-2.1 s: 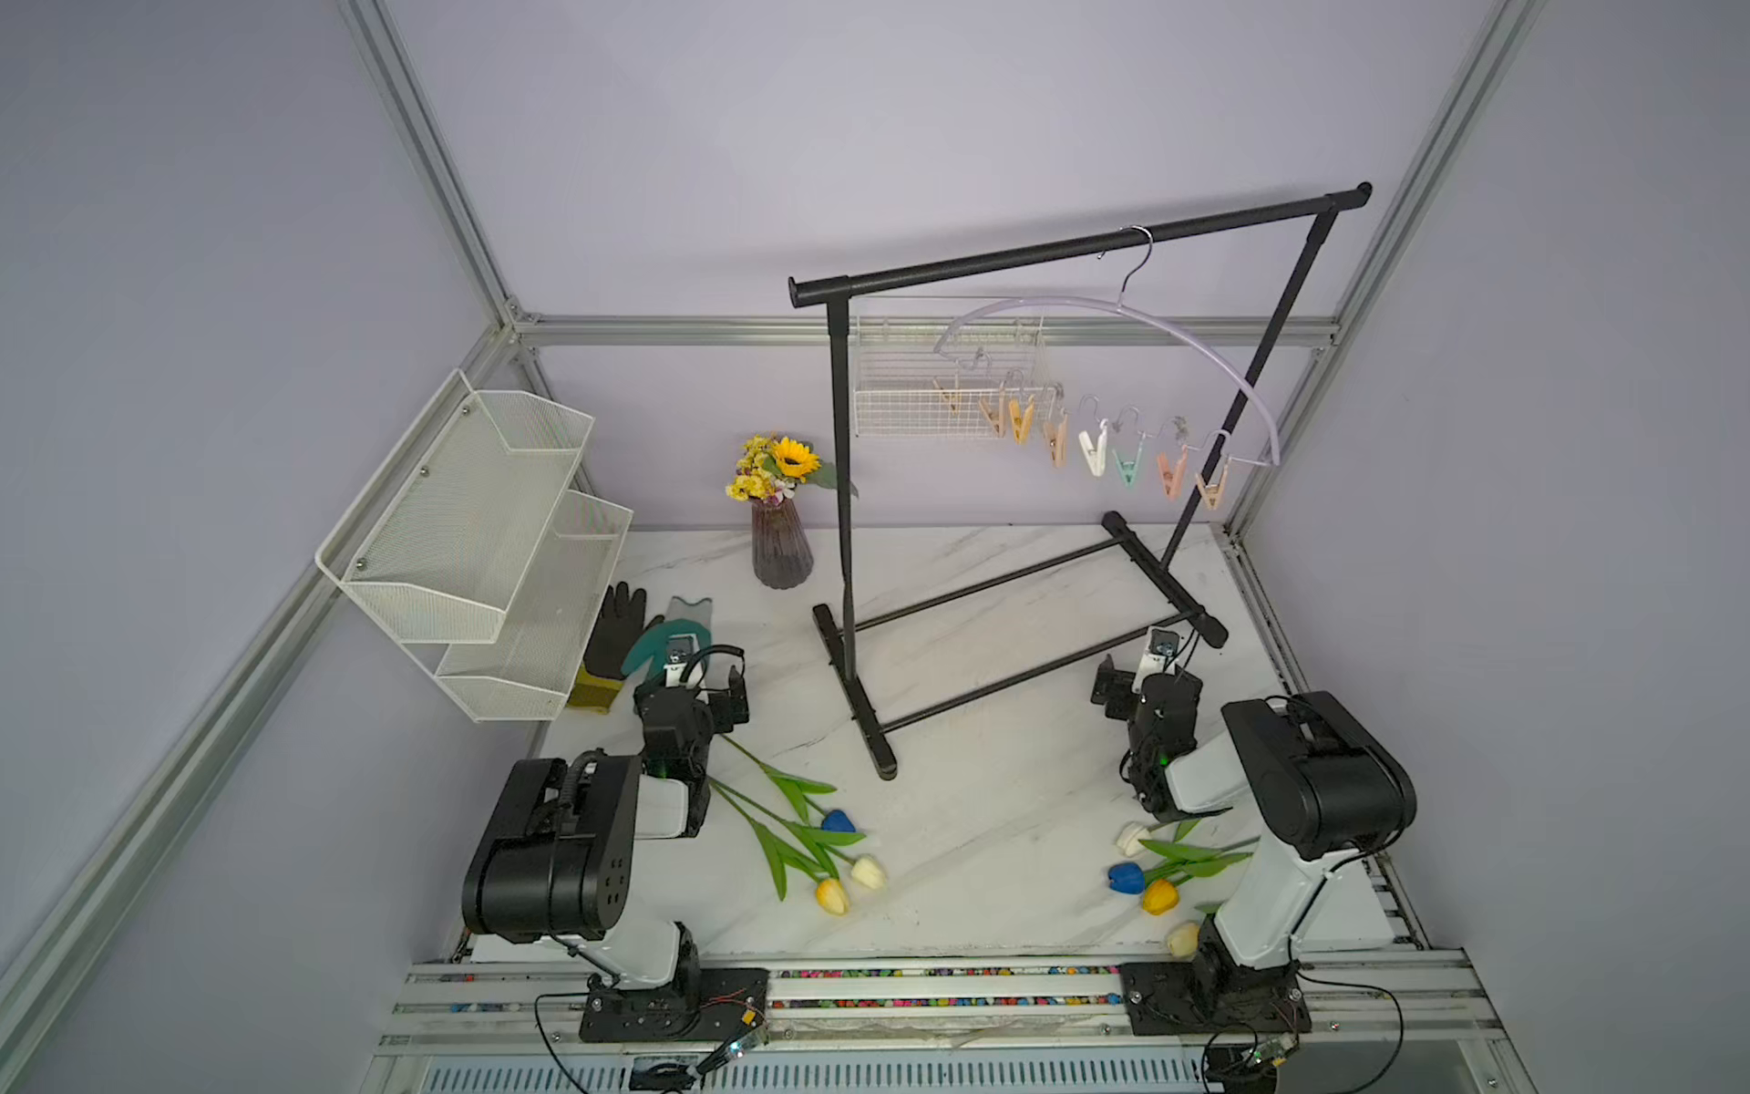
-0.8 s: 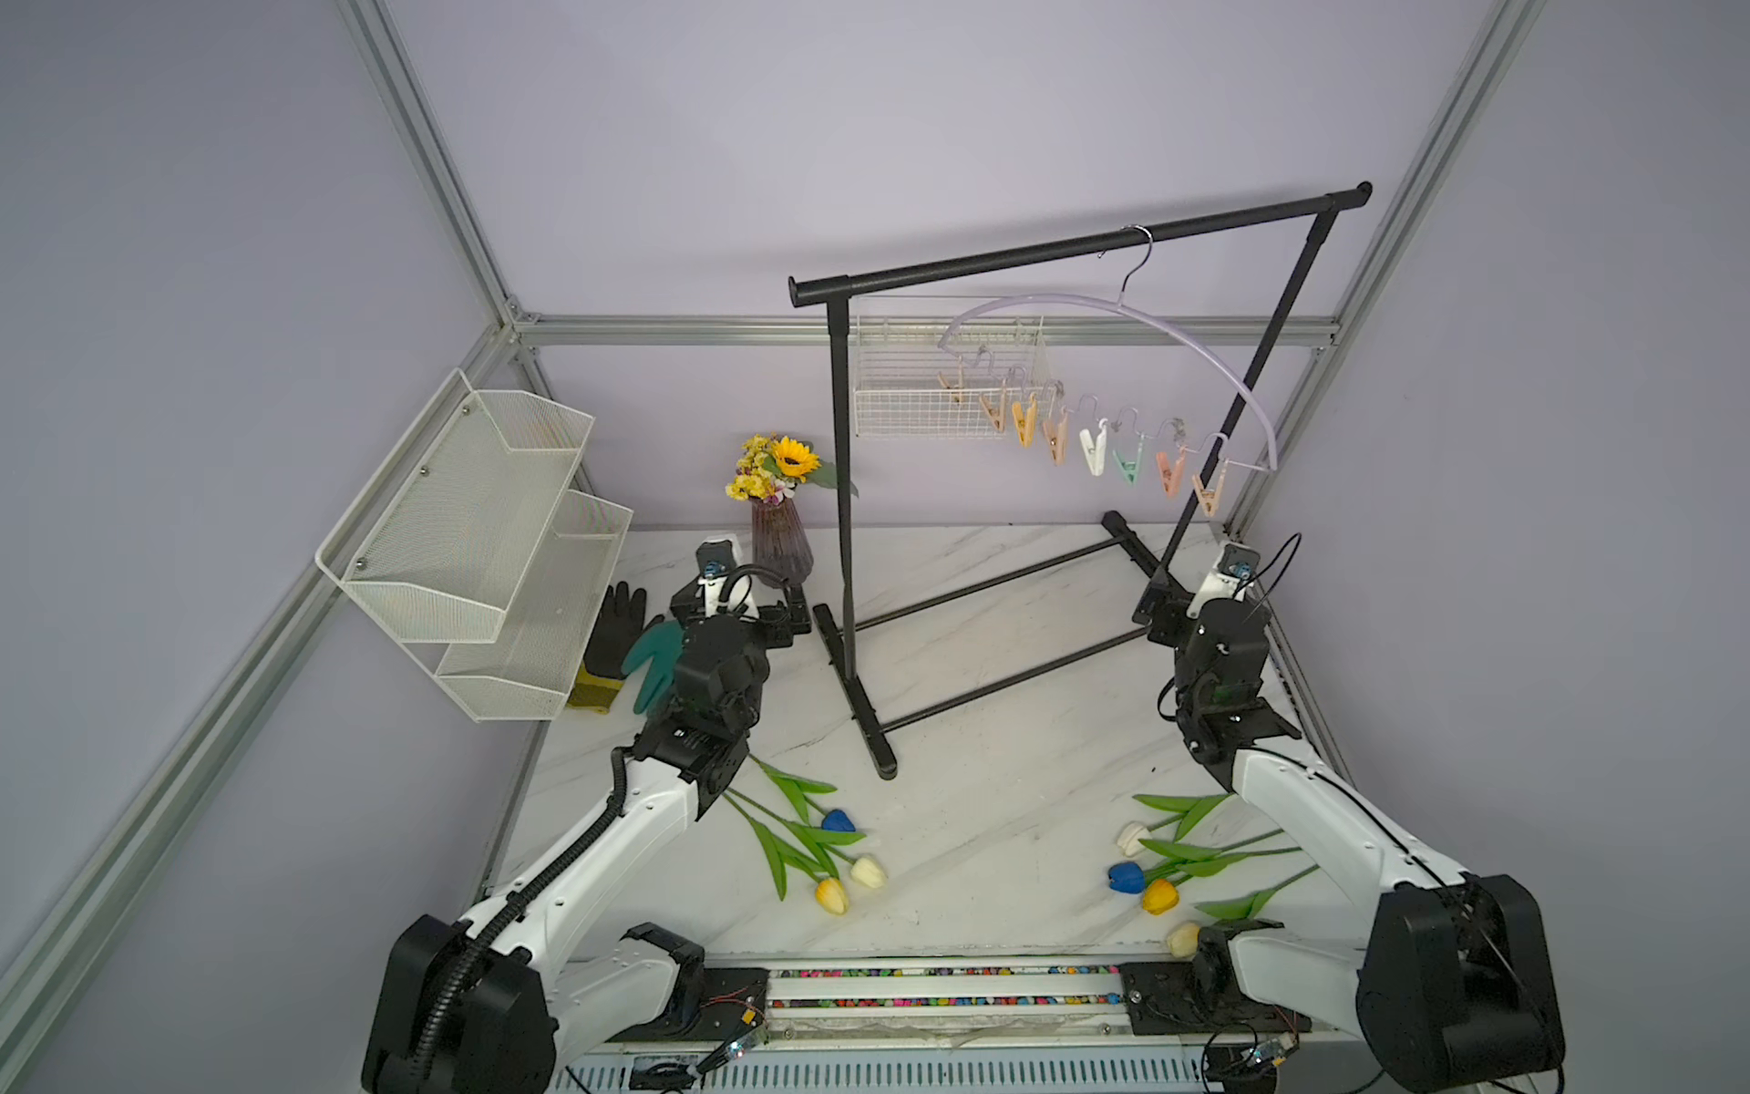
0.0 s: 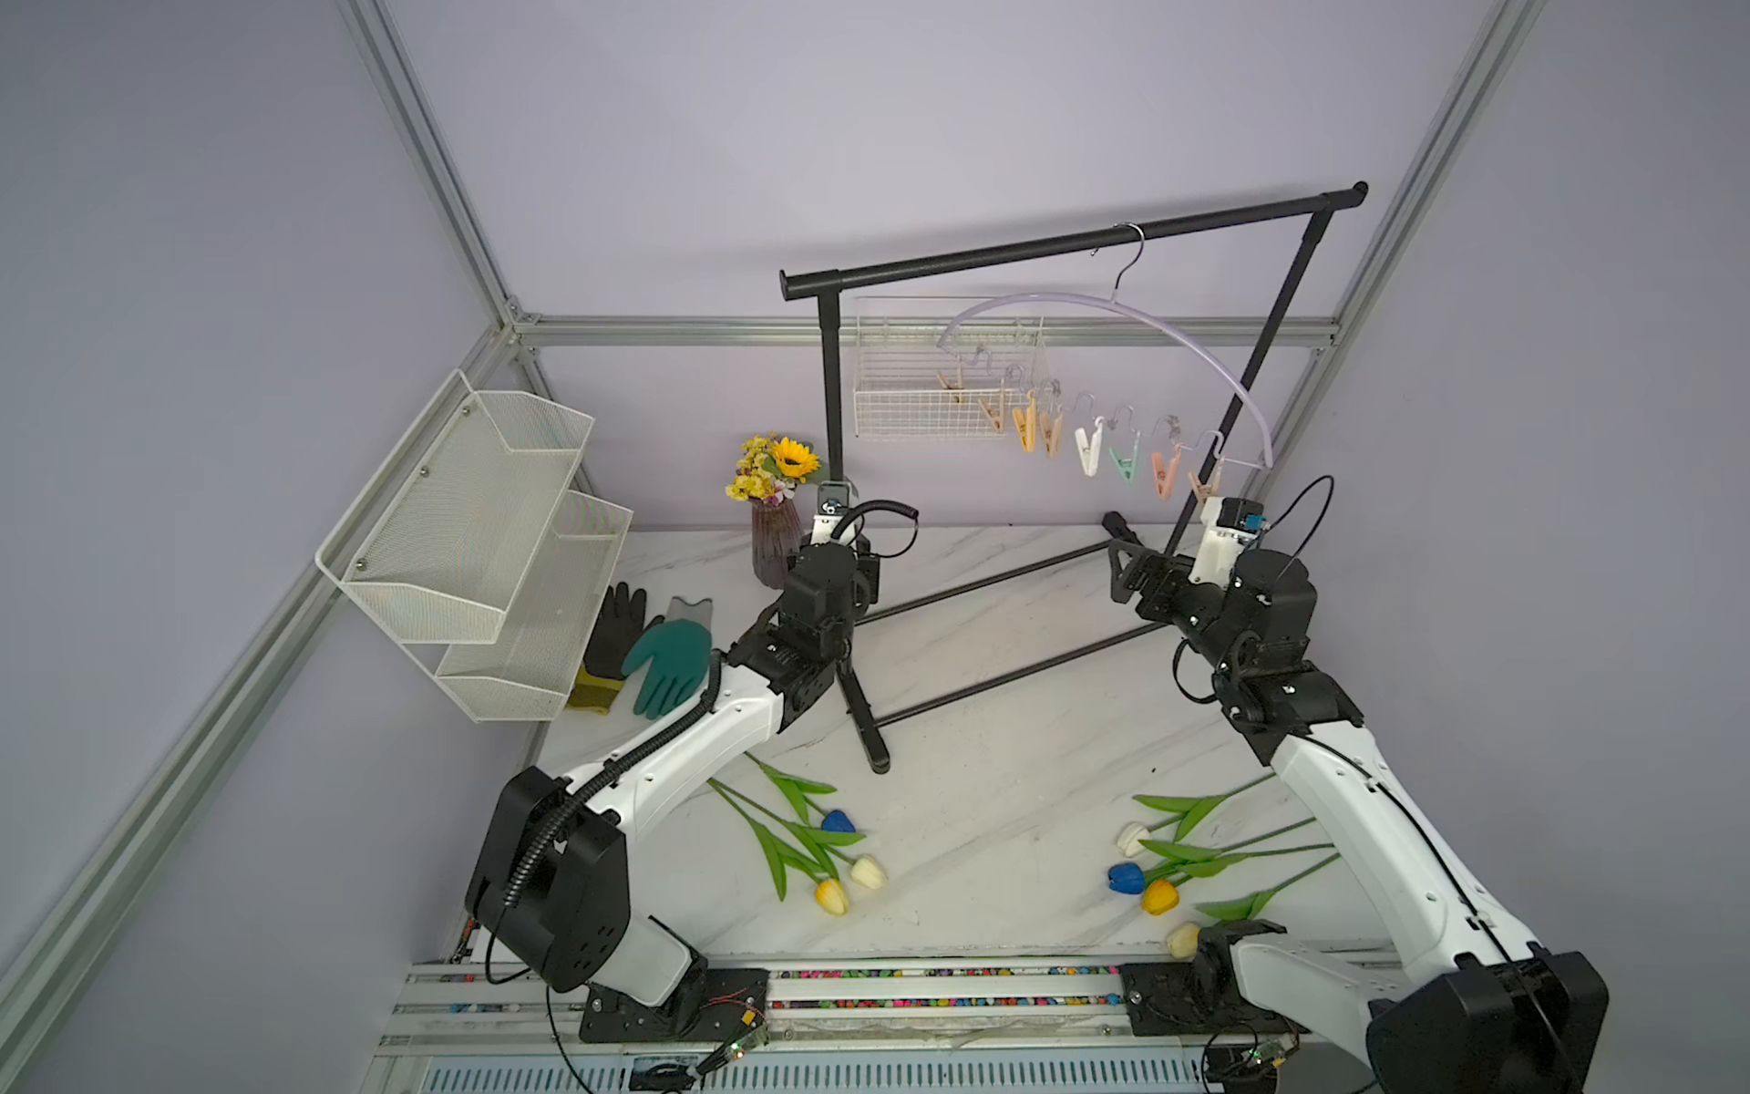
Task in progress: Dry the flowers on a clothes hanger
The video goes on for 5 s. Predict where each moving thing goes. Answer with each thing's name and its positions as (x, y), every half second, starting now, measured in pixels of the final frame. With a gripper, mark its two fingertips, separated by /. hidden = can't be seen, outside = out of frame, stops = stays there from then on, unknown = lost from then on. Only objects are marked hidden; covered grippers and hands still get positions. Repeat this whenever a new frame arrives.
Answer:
black clothes rack: (1039, 470) (1006, 465) (982, 470) (984, 474) (986, 477) (988, 481) (990, 487) (990, 503) stops
lilac hanger with clothespins: (1110, 397) (1083, 391) (1034, 394) (1043, 399) (1053, 404) (1057, 411) (1055, 421) (1058, 438) (1051, 448) (1044, 459) (1032, 464)
left gripper: (809, 536)/(864, 536) (793, 539)/(815, 539) (763, 539)/(779, 539) (765, 541)/(781, 541) (767, 543)/(783, 543) (768, 543)/(784, 543) (766, 542)/(782, 542) (760, 550)/(776, 550) (728, 571)/(767, 568) (695, 593)/(757, 586) (681, 664)/(745, 655)
right gripper: (1110, 542)/(1118, 593) (1151, 528)/(1159, 580) (1233, 536)/(1233, 580) (1201, 506)/(1213, 546) (1168, 475)/(1193, 512) (1151, 467)/(1186, 491) (1157, 492)/(1198, 487) (1159, 522)/(1209, 514) (1183, 549)/(1222, 529) (1208, 575)/(1235, 543) (1222, 599)/(1249, 589)

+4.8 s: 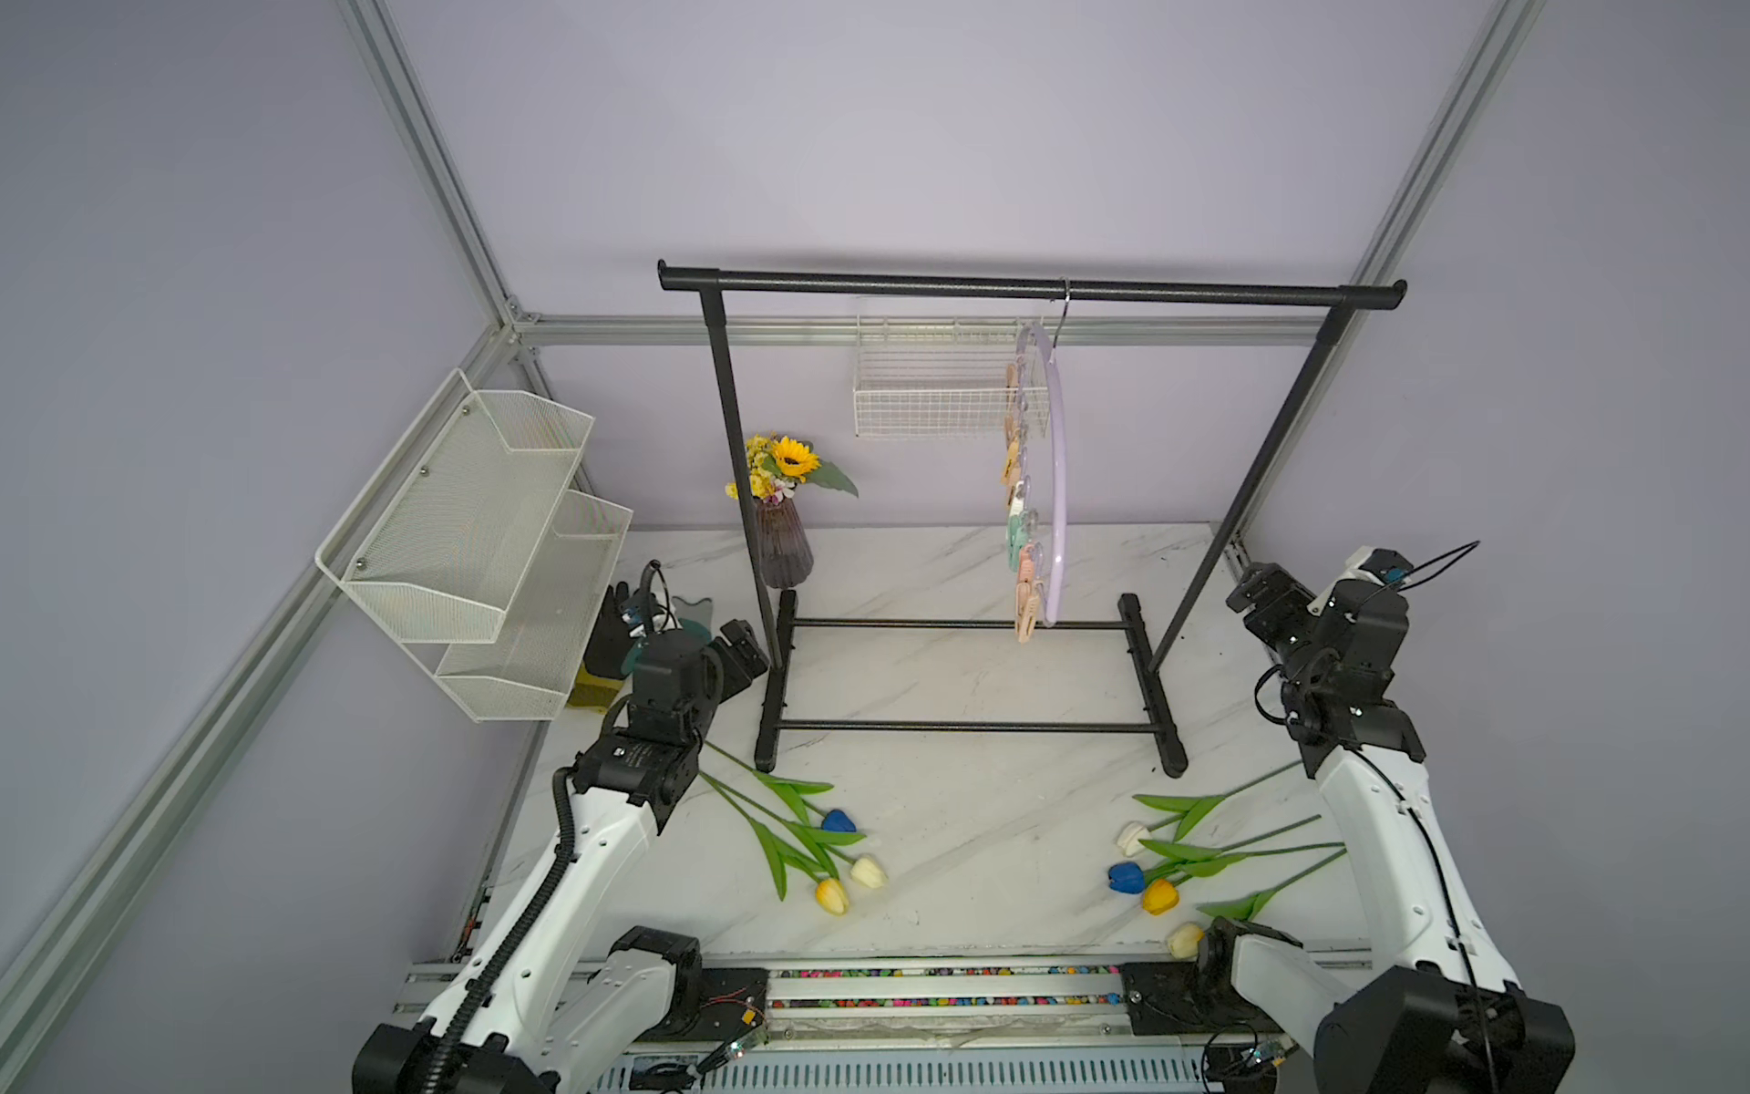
blue tulip: (785, 785) (785, 785) (785, 785) (785, 785) (779, 786) (763, 789) (764, 741) (844, 734) (912, 725) (945, 710) (954, 713)
white tulip: (801, 834) (801, 834) (801, 834) (801, 834) (794, 840) (778, 855) stops
yellow tulip: (776, 848) (776, 848) (776, 848) (776, 848) (769, 853) (751, 867) stops
left gripper: (673, 626)/(744, 621) (693, 721)/(746, 705) (715, 752)/(755, 729) (724, 758)/(755, 735) (732, 747)/(743, 739) (731, 741)/(740, 735) (734, 681)/(742, 678) (841, 660)/(844, 655) (919, 655)/(922, 649) (954, 642)/(956, 636) (964, 645)/(967, 639)
right gripper: (1230, 602)/(1261, 566) (1210, 594)/(1232, 622) (1161, 630)/(1190, 662) (1139, 640)/(1171, 670) (1131, 638)/(1163, 668) (1122, 631)/(1153, 664) (1100, 627)/(1130, 660) (1037, 648)/(1073, 681) (985, 671)/(1019, 704) (964, 676)/(988, 701) (958, 668)/(970, 684)

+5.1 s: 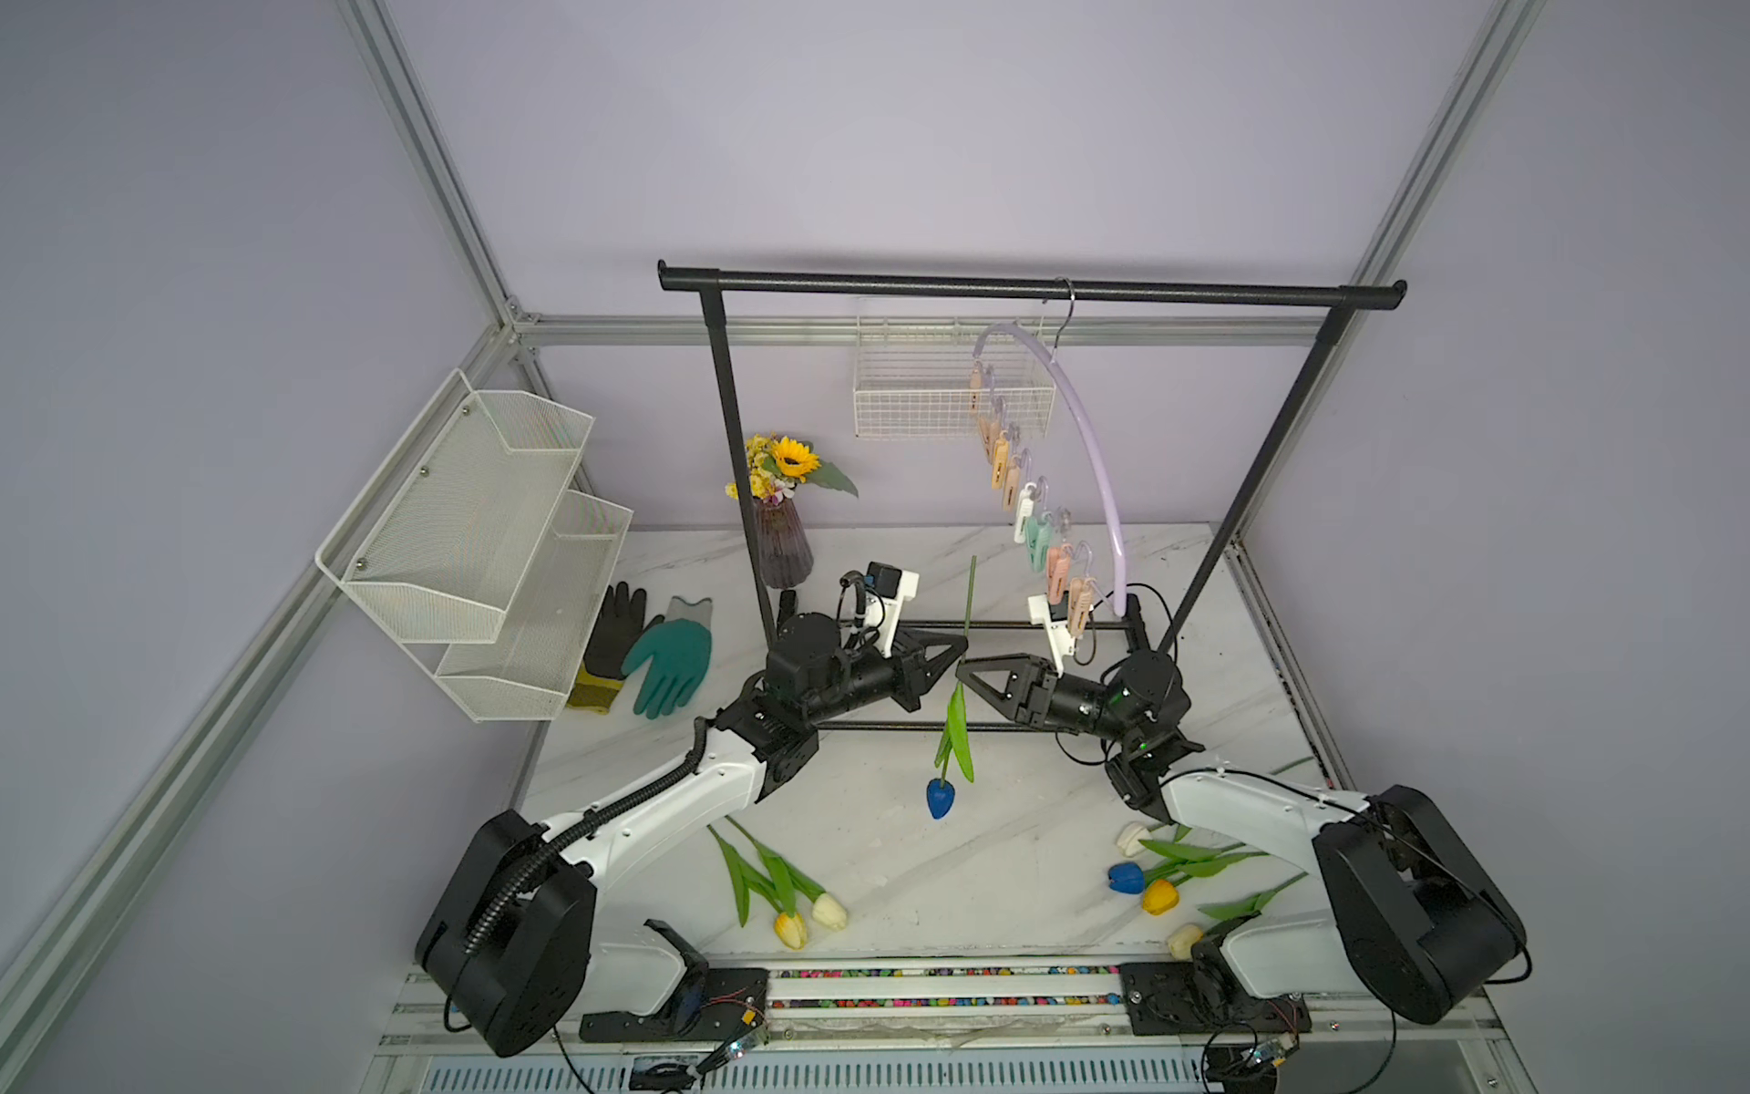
blue tulip: (954, 714) (954, 717) (999, 700) (1036, 616) (1056, 516) (1034, 465) (999, 463) (966, 463) (952, 469) stops
left gripper: (965, 645)/(968, 640) (968, 645)/(968, 637) (962, 586)/(936, 566) (957, 540)/(919, 519) (953, 528)/(915, 507) (947, 526)/(909, 507) (930, 515)/(893, 495) (917, 501)/(882, 480) (925, 466)/(890, 452) (933, 445)/(900, 429) (949, 438)/(915, 420)
right gripper: (957, 667)/(968, 681) (954, 670)/(960, 676) (999, 661)/(1004, 666) (1039, 585)/(1044, 589) (1064, 486)/(1070, 490) (1037, 429)/(1042, 434) (1003, 425)/(1007, 430) (972, 422)/(975, 427) (960, 426)/(962, 431) stops

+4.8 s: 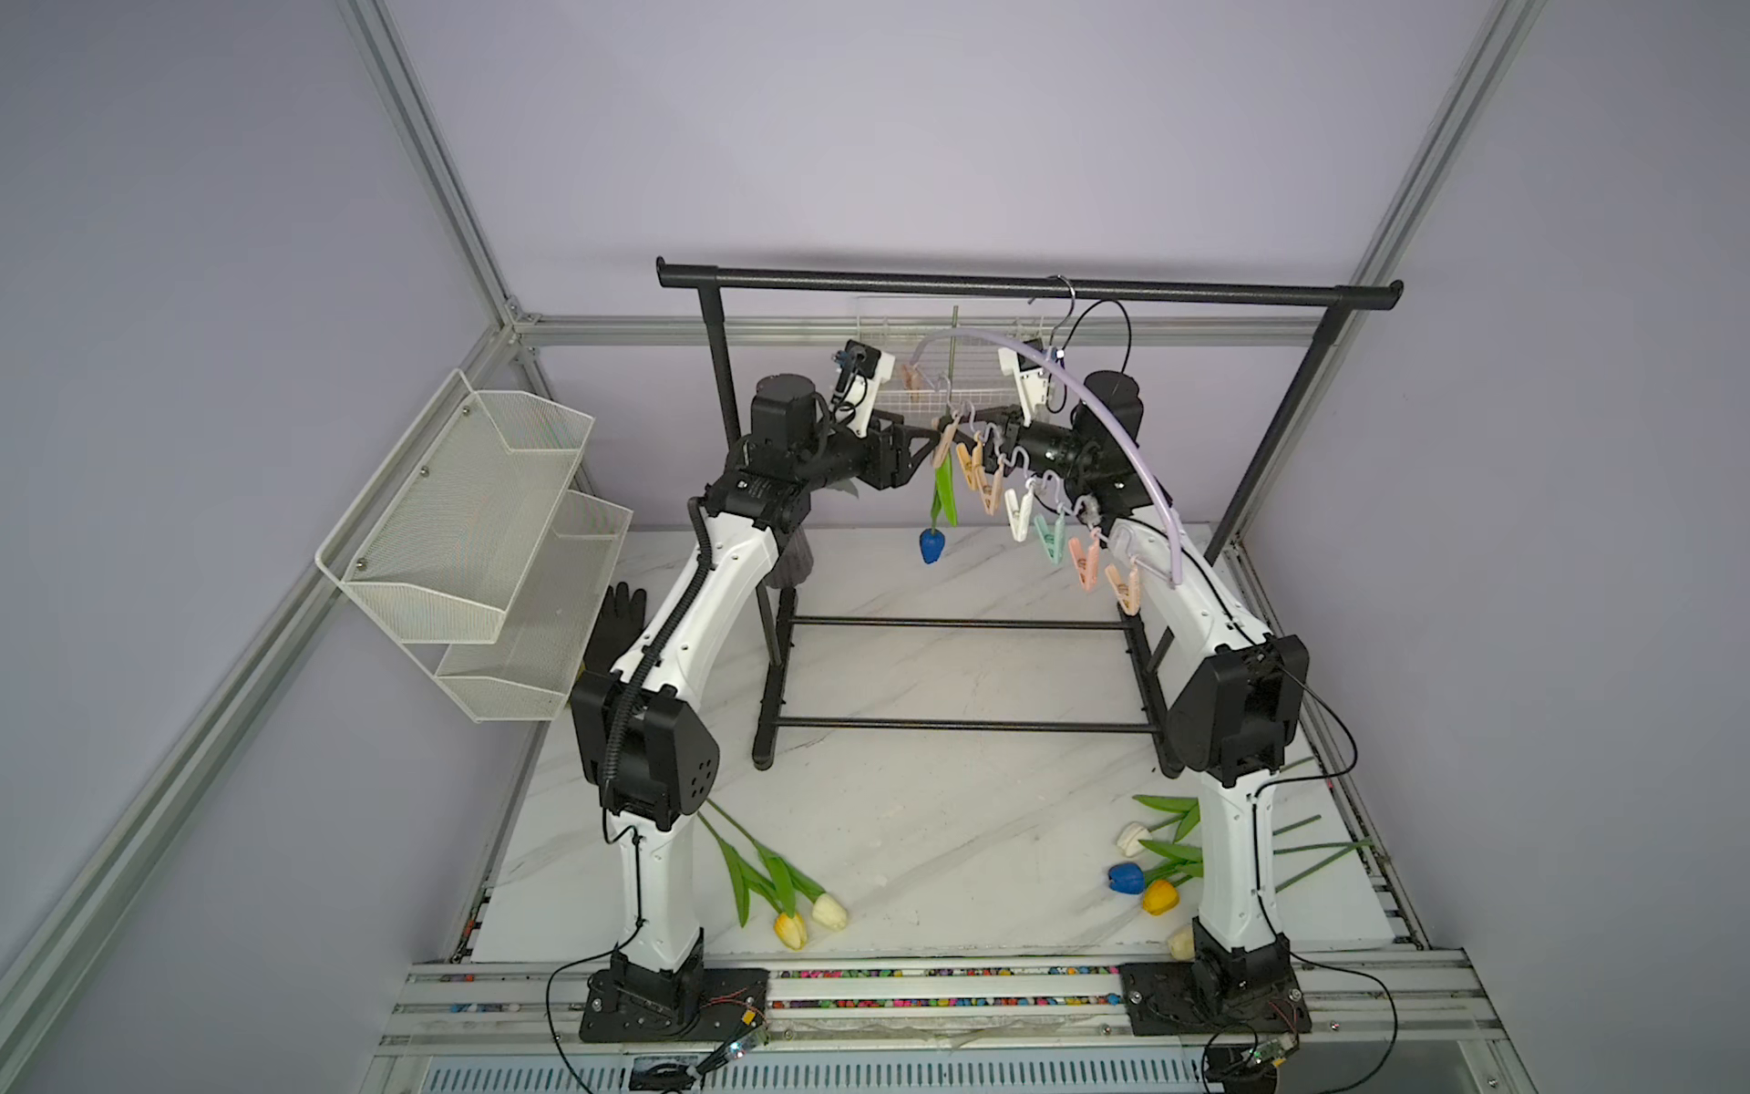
blue tulip: (943, 462) (943, 462) (943, 462) (946, 465) (948, 469) (958, 480) (958, 514) (944, 540) (929, 546) stops
left gripper: (943, 435)/(908, 418) (960, 443)/(930, 424) (960, 440)/(941, 424) (962, 437)/(948, 424) (964, 434)/(955, 424) (965, 430)/(960, 424) (965, 423)/(960, 418) stops
right gripper: (951, 418)/(954, 424) (951, 418)/(954, 424) (951, 418)/(954, 424) (954, 422)/(956, 427) (956, 425)/(958, 430) (968, 434)/(971, 439) (966, 470)/(968, 476) (951, 498)/(954, 504) (937, 502)/(940, 508) stops

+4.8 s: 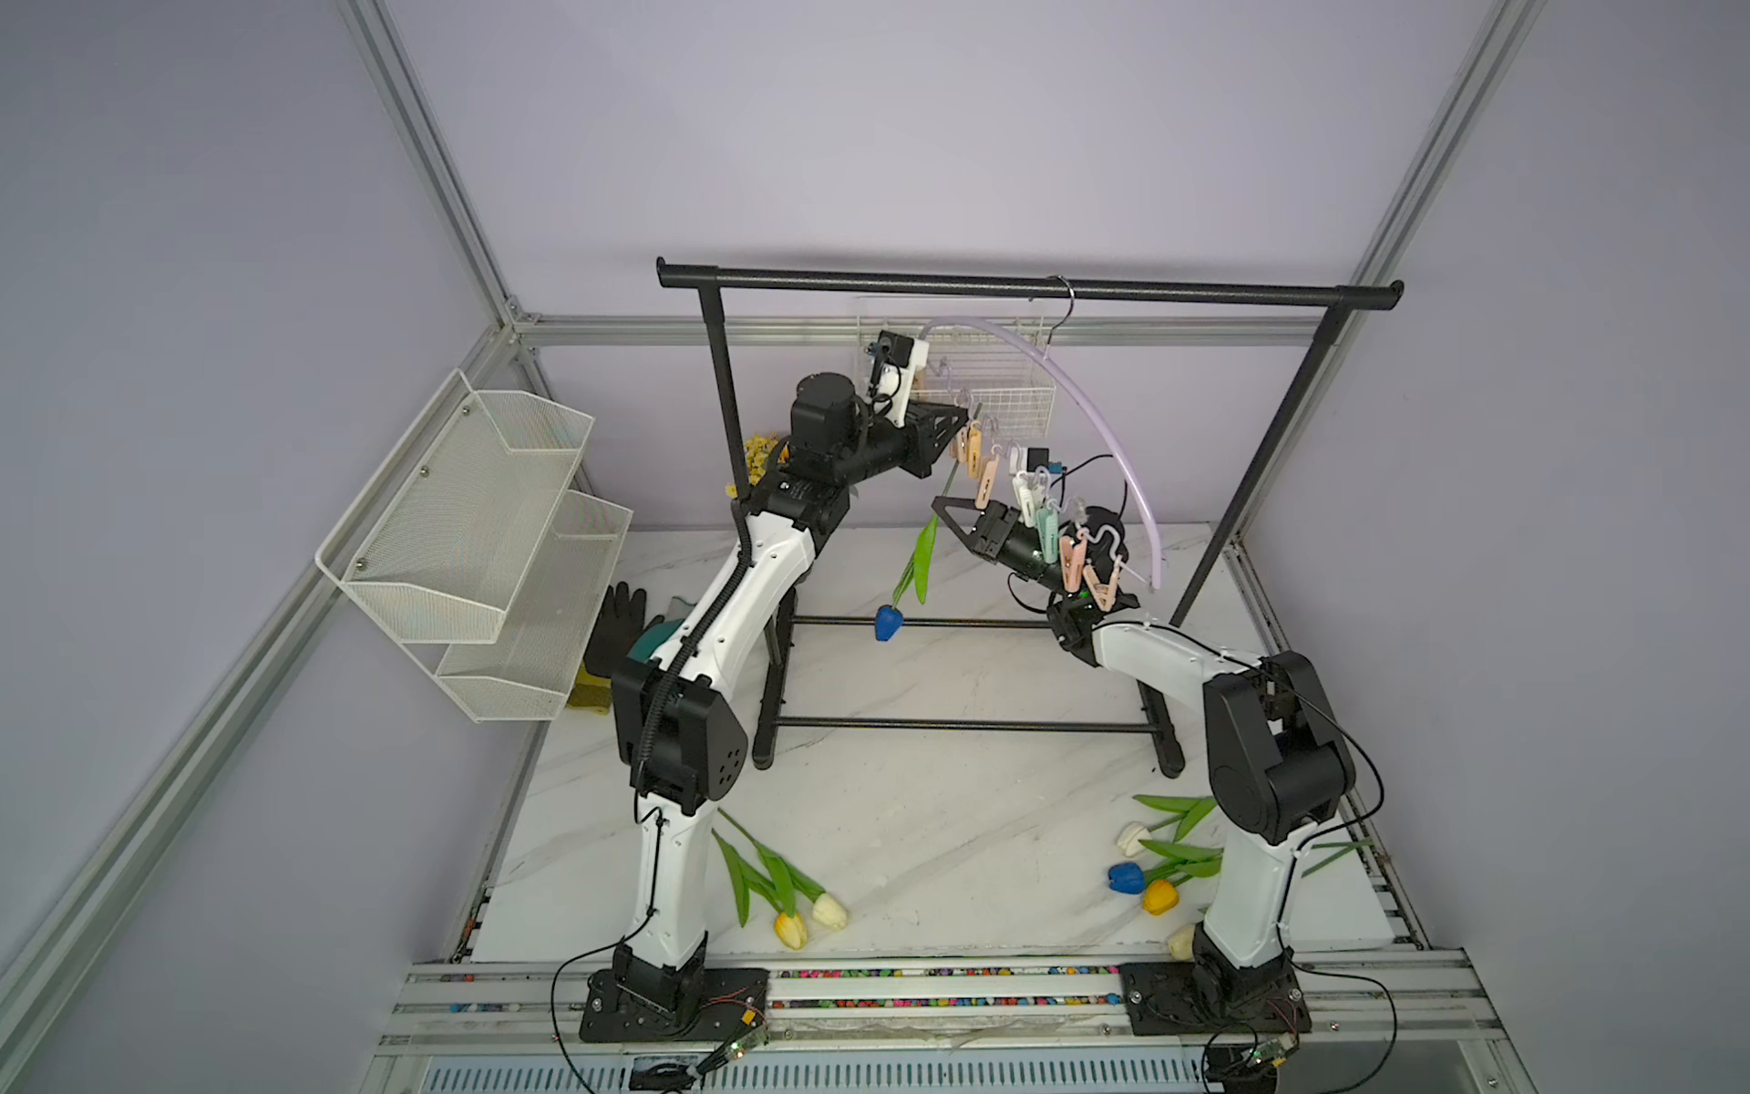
blue tulip: (927, 544) (927, 544) (933, 539) (948, 527) (969, 521) (989, 523) (1000, 514) (1014, 519) (1010, 515) stops
left gripper: (968, 416)/(965, 410) (973, 423)/(962, 410) (973, 431)/(951, 413) (966, 442)/(928, 419) (938, 487)/(893, 467) (898, 598)/(852, 583) (846, 723)/(802, 704) (785, 804)/(750, 780) (774, 816)/(755, 797) (764, 827)/(759, 815) (765, 822)/(772, 814)
right gripper: (935, 501)/(938, 506) (935, 499)/(938, 506) (940, 498)/(943, 506) (952, 498)/(957, 506) (968, 503)/(983, 515) (985, 538)/(1012, 553) (1006, 586)/(1036, 604) (1024, 610)/(1054, 632) (1029, 612)/(1057, 633) stops

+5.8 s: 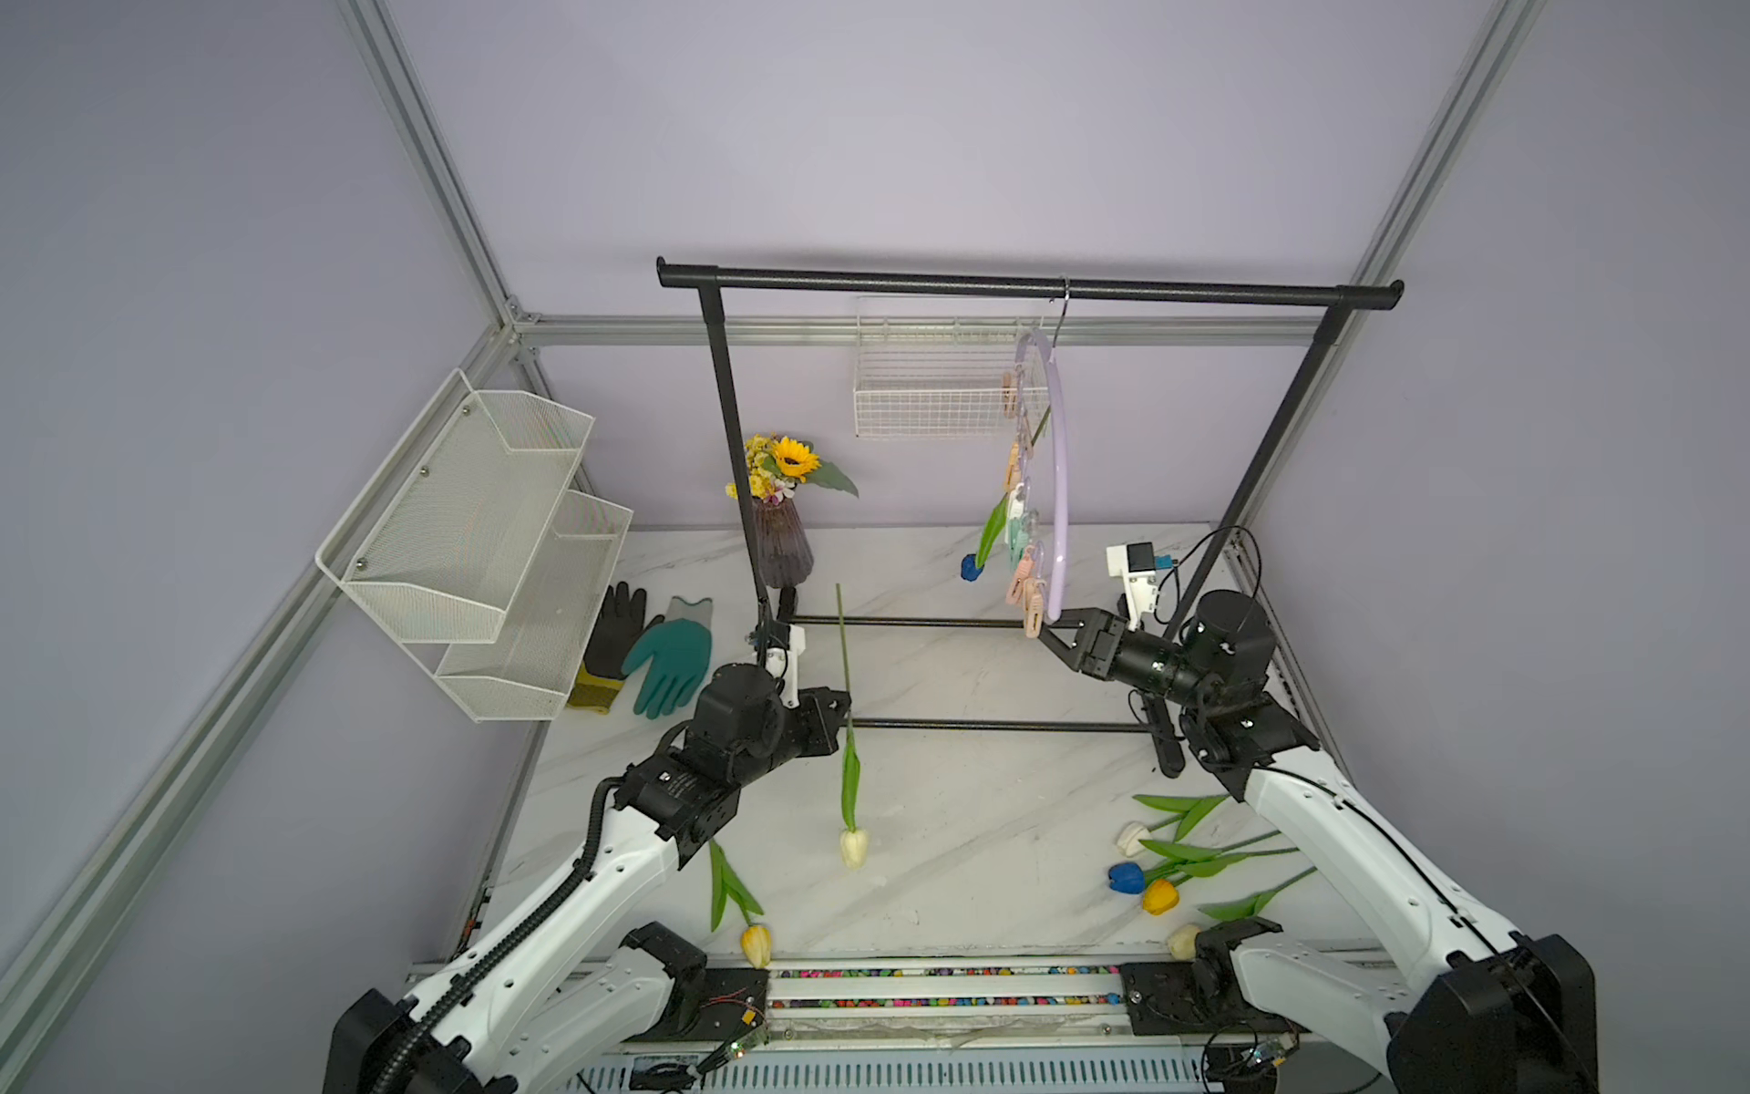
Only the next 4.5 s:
blue tulip: (1001, 509) (1001, 509) (1001, 509) (1001, 509) (1001, 509) (1001, 509) (994, 510) (976, 514) (962, 520) (949, 531)
white tulip: (850, 755) (894, 734) (937, 714) (965, 706) (983, 706) (1028, 637) (1050, 559) (1009, 534) (974, 514) (968, 514)
left gripper: (845, 703)/(850, 697) (898, 680)/(902, 675) (952, 657)/(953, 652) (974, 639)/(966, 630) (974, 624)/(954, 608) (975, 558)/(947, 537) (974, 494)/(944, 472) (967, 484)/(939, 462) (965, 473)/(938, 451) (976, 473)/(957, 454)
right gripper: (1042, 626)/(1069, 643) (1016, 625)/(1041, 640) (989, 624)/(1012, 638) (985, 623)/(1002, 634) (994, 621)/(1003, 629) (1042, 563)/(1047, 569) (1068, 497)/(1073, 502) (1023, 473)/(1028, 478) (984, 454)/(990, 459) (979, 454)/(984, 459)

